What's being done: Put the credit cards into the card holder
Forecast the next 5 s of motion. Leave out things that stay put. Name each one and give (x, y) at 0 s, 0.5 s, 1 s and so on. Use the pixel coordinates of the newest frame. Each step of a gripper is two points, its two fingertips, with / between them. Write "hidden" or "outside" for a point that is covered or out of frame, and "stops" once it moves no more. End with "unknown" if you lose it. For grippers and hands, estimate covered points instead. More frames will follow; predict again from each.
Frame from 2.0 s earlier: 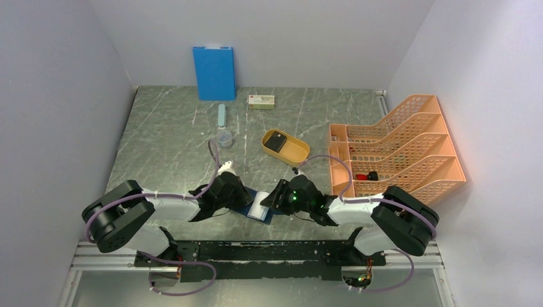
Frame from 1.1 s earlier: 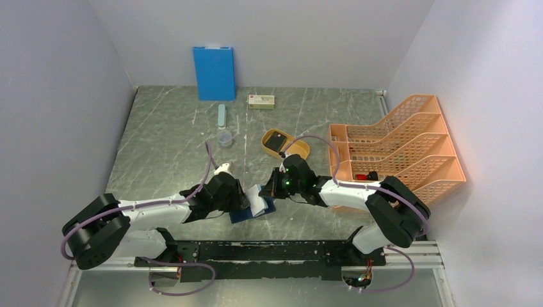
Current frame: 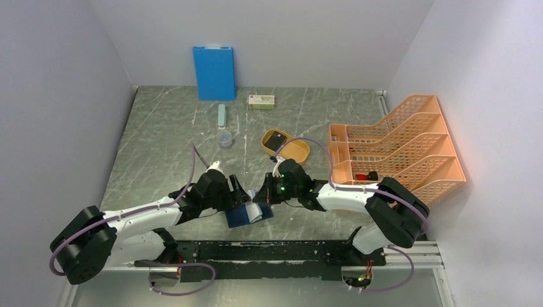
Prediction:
blue card holder with clear sleeves: (249, 211) (248, 212) (247, 213) (247, 214) (246, 215) (246, 216) (245, 216) (244, 216) (242, 217) (242, 217) (237, 216)
robot's left gripper: (236, 202)/(250, 198) (238, 198)/(251, 194) (238, 200)/(252, 195) (242, 197)/(249, 195) (244, 196)/(245, 196) (241, 198)/(242, 198) stops
robot's right gripper: (254, 200)/(254, 200) (254, 200)/(254, 200) (252, 202)/(252, 202) (251, 203)/(251, 203) (248, 204)/(253, 204) (252, 206)/(259, 206) (255, 208)/(260, 208) (258, 205)/(265, 205) (260, 208)/(266, 208) (255, 209)/(260, 209) (246, 208)/(251, 209)

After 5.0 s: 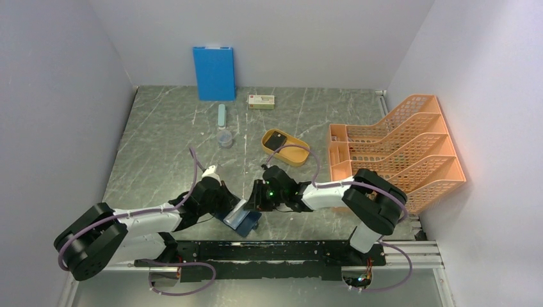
blue card holder with clear sleeves: (237, 215) (234, 213) (237, 210) (243, 202) (246, 199) (249, 198) (249, 197) (250, 196) stops
robot's left gripper: (238, 201)/(238, 201) (237, 201)/(237, 201) (229, 203)/(233, 202) (223, 193)/(237, 191) (233, 194)/(250, 196) (233, 202)/(249, 205) (235, 202)/(238, 203) (236, 203)/(236, 203) (241, 203)/(241, 203) (246, 206)/(246, 206) (238, 205)/(246, 203)
robot's right gripper: (245, 208)/(250, 209) (245, 212)/(246, 213) (248, 207)/(248, 207) (255, 200)/(255, 200) (258, 193)/(258, 193) (258, 196)/(258, 196) (260, 196)/(260, 196) (262, 197)/(263, 197) (262, 193)/(271, 194) (252, 198)/(259, 200) (255, 197)/(259, 198)

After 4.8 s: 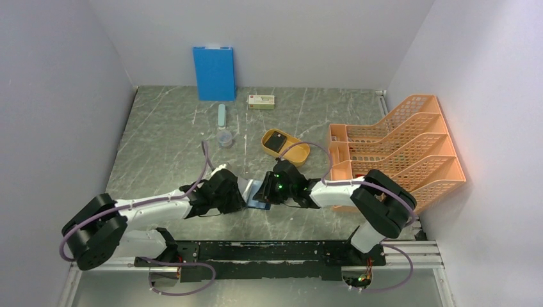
robot's left gripper: (241, 207)/(247, 205) (246, 191)/(252, 190) (253, 192)/(257, 191) (244, 193)/(247, 192) stops
robot's right gripper: (254, 197)/(259, 199) (254, 196)/(258, 197) (254, 196)/(257, 196) (255, 195)/(258, 196) (260, 194)/(263, 195) (264, 191)/(268, 192) (266, 192)/(271, 193) (268, 191)/(272, 192) stops

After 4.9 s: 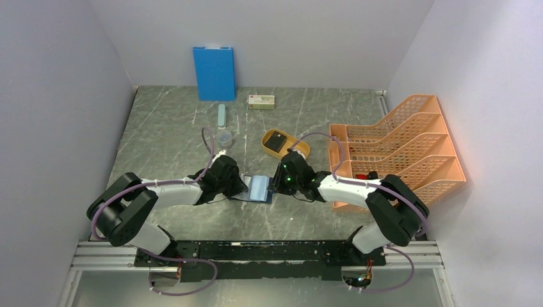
robot's right gripper: (269, 187)/(273, 189) (268, 189)/(272, 190) (267, 181)/(271, 182) (268, 187)/(271, 188) (265, 186)/(269, 187) (257, 185)/(264, 186) (255, 185)/(261, 186) (254, 185)/(260, 186) (254, 185)/(260, 186) (254, 185)/(260, 186) (260, 188)/(266, 189)

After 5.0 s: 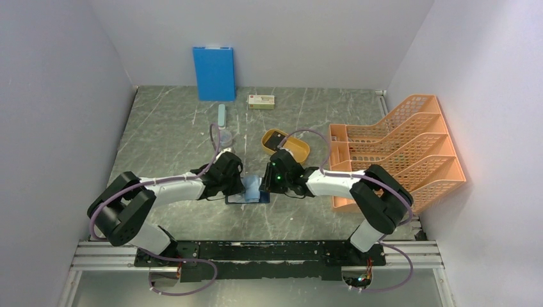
robot's left gripper: (244, 189)/(244, 189) (244, 190)/(244, 190) (245, 189)/(245, 189) (246, 189)/(246, 189) (246, 189)/(246, 189) (246, 189)/(246, 189) (246, 189)/(246, 189) (238, 193)/(244, 192) (232, 196)/(240, 193) (226, 191)/(232, 189) (226, 191)/(229, 190)
robot's right gripper: (260, 188)/(266, 189) (263, 183)/(269, 184) (257, 176)/(259, 177) (258, 178)/(259, 178) (259, 178)/(260, 178) (259, 178)/(260, 178) (253, 179)/(258, 179) (250, 183)/(256, 182) (244, 183)/(250, 182) (237, 185)/(242, 184) (233, 195)/(235, 195)

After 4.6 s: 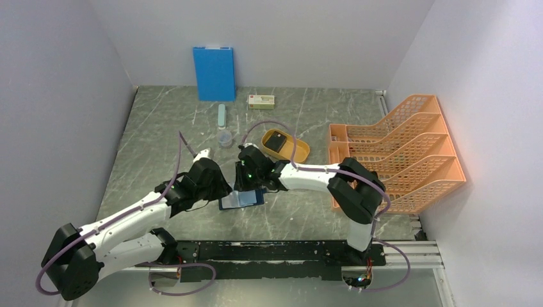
blue card holder with clear sleeves: (241, 194) (240, 195) (242, 195) (247, 194) (250, 192) (253, 189) (257, 186) stops
robot's left gripper: (226, 190)/(231, 189) (227, 192)/(229, 192) (230, 197)/(230, 197) (239, 190)/(239, 190) (238, 190)/(238, 190) (236, 193)/(237, 193) (247, 182)/(247, 182) (246, 177)/(252, 176) (242, 192)/(244, 191) (236, 192)/(246, 191) (227, 182)/(242, 180)
robot's right gripper: (235, 188)/(239, 188) (232, 195)/(234, 195) (236, 196)/(239, 196) (250, 195)/(252, 195) (261, 191)/(263, 192) (262, 191)/(266, 192) (268, 187)/(274, 187) (270, 184)/(277, 184) (271, 179)/(278, 180) (273, 168)/(286, 171) (284, 137)/(296, 145)

